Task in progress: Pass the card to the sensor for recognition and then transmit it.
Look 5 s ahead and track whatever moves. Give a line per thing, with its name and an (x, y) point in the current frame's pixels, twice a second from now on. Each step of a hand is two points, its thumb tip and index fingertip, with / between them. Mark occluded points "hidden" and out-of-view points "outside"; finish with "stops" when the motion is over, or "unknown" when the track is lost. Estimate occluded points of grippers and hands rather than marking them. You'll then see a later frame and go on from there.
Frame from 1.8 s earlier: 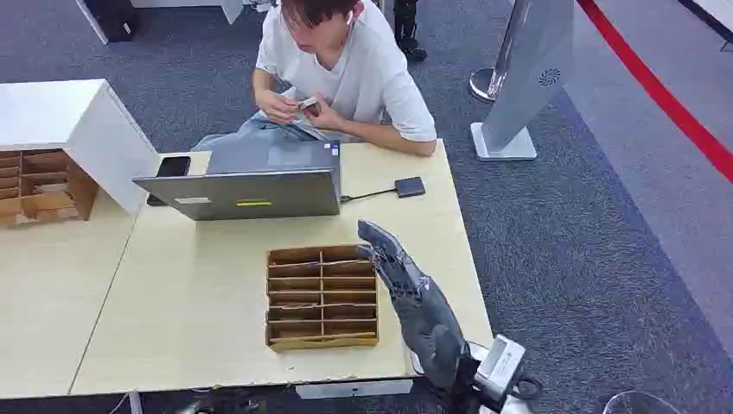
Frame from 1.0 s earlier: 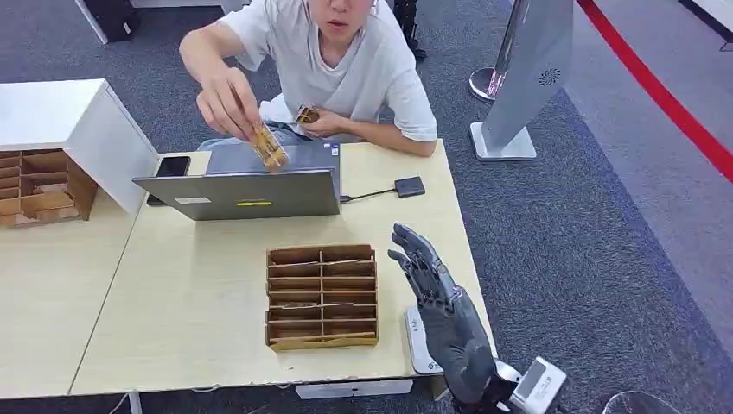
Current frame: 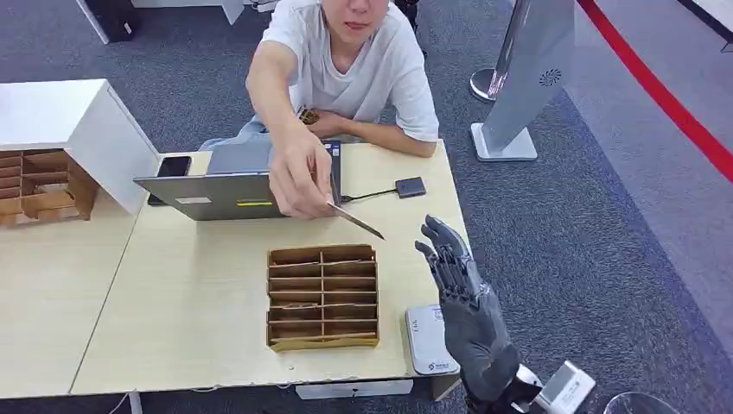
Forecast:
yellow printed card: (356, 221) (362, 226) (331, 254) (343, 245) (355, 236) (355, 233) (354, 226) (342, 232) (337, 259) (356, 282) (375, 295)
grey robot hand: (476, 350)/(429, 218) (373, 335)/(384, 197) (332, 297)/(373, 184) (349, 279)/(372, 174) (365, 261)/(370, 163) (366, 255)/(367, 162) (363, 236)/(360, 197) (352, 234)/(347, 223) (350, 259)/(346, 245) (371, 279)/(368, 262) (389, 292)/(389, 273)
human hand on the left: (329, 197)/(332, 212) (334, 204)/(338, 218) (306, 232)/(297, 242) (321, 225)/(311, 235) (336, 218)/(325, 228) (334, 214)/(323, 227) (339, 214)/(329, 227) (310, 146)/(302, 163) (303, 105)/(293, 125) (317, 106)/(305, 129) (321, 109)/(309, 132)

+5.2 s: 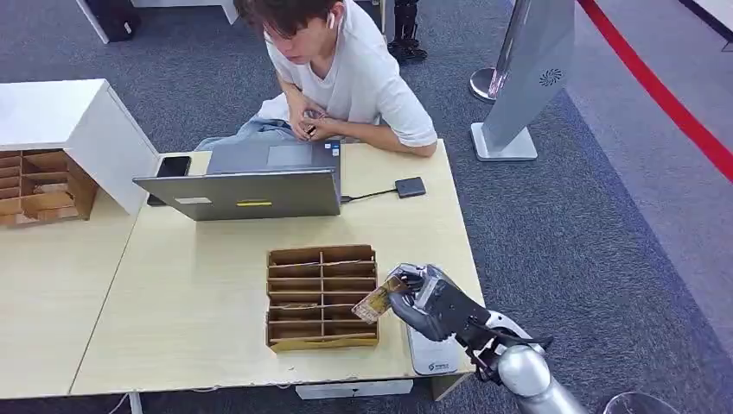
yellow printed card: (379, 300) (399, 320) (408, 326) (413, 326) (419, 326) (423, 328) (427, 329) (430, 331) (428, 331) (427, 329) (424, 310)
grey robot hand: (394, 297)/(394, 278) (409, 316)/(412, 295) (416, 324)/(419, 301) (421, 324)/(425, 301) (426, 324)/(430, 302) (430, 325)/(435, 303) (435, 325)/(440, 304) (438, 326)/(443, 305) (434, 325)/(439, 304) (433, 323)/(438, 302) (432, 308)/(438, 290)
human hand on the left: (322, 112)/(309, 134) (321, 109)/(305, 134) (319, 106)/(303, 128) (315, 101)/(302, 123) (313, 96)/(301, 119) (313, 97)/(301, 121) (313, 98)/(301, 122) (314, 101)/(302, 125) (319, 112)/(303, 133) (322, 114)/(306, 135) (325, 113)/(305, 134)
human hand on the right: (304, 121)/(308, 137) (301, 130)/(307, 139) stops

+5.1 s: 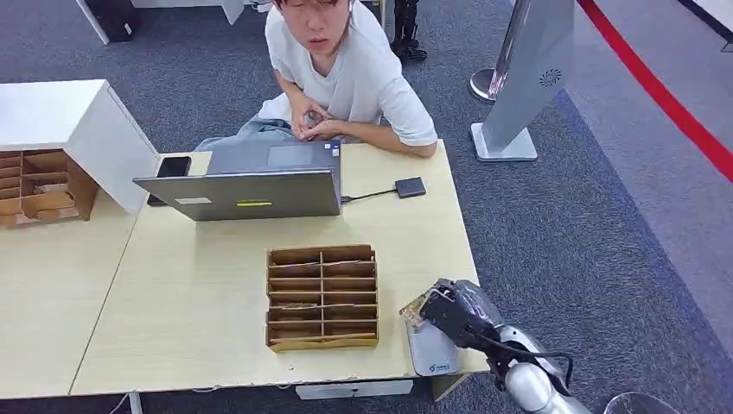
yellow printed card: (424, 306) (420, 279) (415, 252) (402, 214) (385, 186) (375, 182) (350, 160) (326, 139) (306, 122) (305, 128) (305, 134)
stack of yellow cards: (313, 120) (305, 128) hidden hidden hidden hidden hidden hidden (306, 124) (305, 130) (305, 134)
grey robot hand: (432, 305)/(438, 287) (434, 278)/(437, 260) (430, 253)/(431, 236) (416, 217)/(416, 201) (402, 187)/(405, 171) (393, 194)/(398, 170) (372, 219)/(381, 165) (350, 244)/(365, 160) (346, 272)/(355, 161) (395, 305)/(367, 185) (383, 325)/(369, 202)
human hand on the left: (325, 113)/(305, 134) (308, 103)/(294, 120) (316, 110)/(315, 111) (353, 149)/(370, 147) (388, 176)/(403, 176) (379, 178)/(393, 173) (358, 155)/(358, 157) (336, 132)/(324, 142) (319, 114)/(297, 130) (309, 123)/(291, 142) (290, 136)/(281, 154)
human hand on the right: (304, 134)/(307, 140) (300, 133)/(305, 139) (302, 130)/(305, 138) (306, 126)/(308, 135) (314, 121)/(312, 133) (313, 122)/(311, 133) (307, 124)/(308, 134) (302, 126)/(305, 136) (297, 128)/(302, 137) stops

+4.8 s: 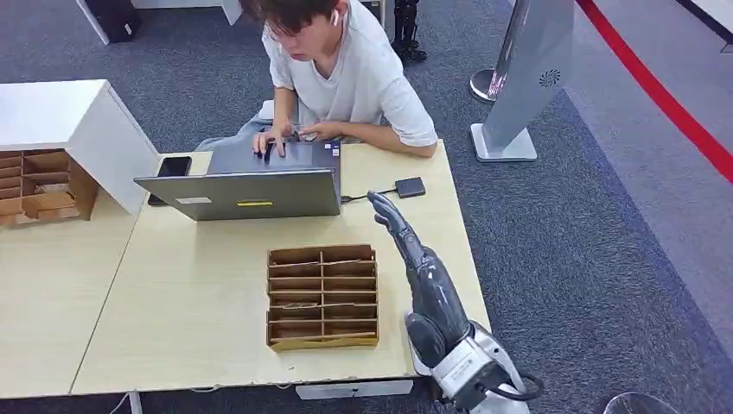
yellow printed card: (305, 134) (305, 135) (308, 134) (308, 131) (307, 129) (308, 119) (310, 122) (311, 122) stops
stack of yellow cards: (305, 134) (305, 135) (308, 134) (308, 131) (307, 129) (308, 119) (310, 122) (311, 122) stops
grey robot hand: (412, 319)/(370, 196) (339, 334)/(369, 213) (331, 326)/(346, 230) (333, 324)/(325, 243) (335, 331)/(312, 259) (338, 340)/(310, 268) (341, 342)/(314, 272) (343, 341)/(317, 276) (345, 339)/(320, 279) (345, 337)/(321, 279) (343, 332)/(323, 279)
human hand on the left: (291, 136)/(282, 153) (289, 136)/(279, 154) (289, 123)/(279, 134) (311, 118)/(298, 137) (317, 116)/(301, 137) (313, 106)/(298, 129) (321, 114)/(301, 135) (321, 114)/(302, 134) (324, 114)/(306, 133) (322, 113)/(304, 133) (316, 102)/(301, 124)

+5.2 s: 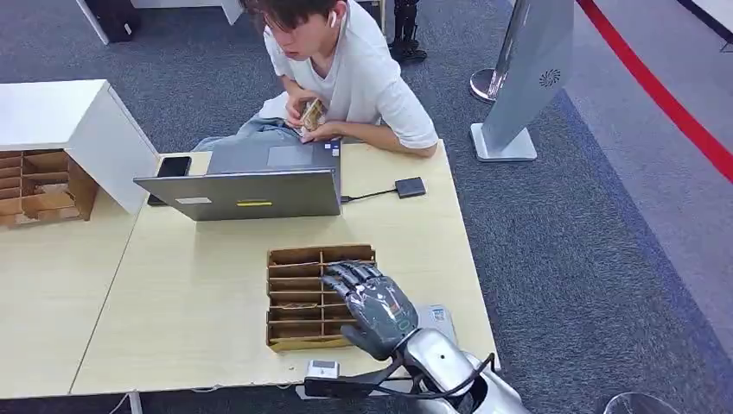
grey robot hand: (342, 329)/(324, 279) (342, 324)/(325, 286) (342, 325)/(325, 286) (342, 326)/(326, 286) (343, 325)/(327, 287) (343, 326)/(328, 289) (344, 326)/(329, 291) (344, 326)/(329, 293) (341, 317)/(332, 297) (339, 313)/(334, 299) (332, 303)/(328, 290)
human hand on the left: (314, 97)/(300, 120) (323, 113)/(306, 133) (321, 106)/(302, 127) (321, 103)/(302, 125) (317, 98)/(300, 120) (319, 102)/(301, 124) (321, 106)/(303, 127) (320, 106)/(303, 128) (318, 107)/(302, 129) (322, 111)/(305, 132) (320, 103)/(304, 127)

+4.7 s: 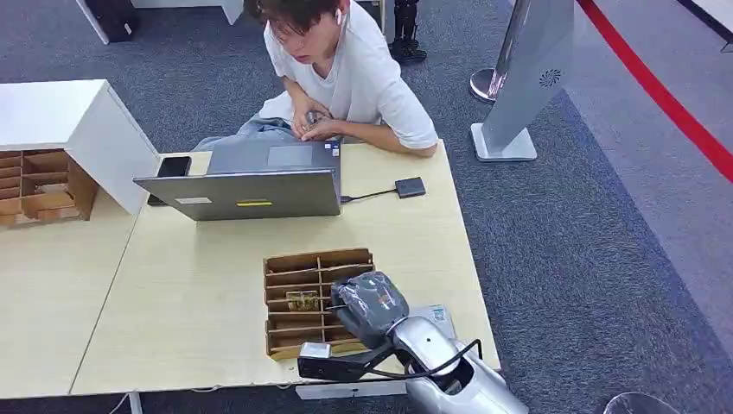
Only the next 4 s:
yellow printed card: (338, 310) (330, 298) (329, 290) (326, 279) (322, 252) (320, 225) (303, 205) (284, 133) (273, 90)
grey robot hand: (339, 312)/(334, 298) (328, 297)/(324, 284) (331, 283)/(325, 272) (331, 266)/(324, 258) (325, 237)/(314, 232) (322, 211)/(312, 203) (303, 212)/(298, 192) (291, 247)/(312, 168) (283, 269)/(320, 154)
human hand on the left: (324, 111)/(307, 132) (317, 98)/(302, 125) (308, 102)/(292, 125) (299, 102)/(281, 121) (289, 107)/(282, 126) (295, 157)/(317, 221) (311, 171)/(309, 219) (295, 117)/(290, 151) (285, 85)/(278, 110)
human hand on the right: (302, 136)/(308, 140) (302, 135)/(307, 140) (311, 126)/(304, 138) (317, 120)/(301, 137) (313, 125)/(302, 137) (312, 127)/(302, 137) (312, 126)/(302, 137) (312, 121)/(301, 134) (312, 118)/(300, 133)

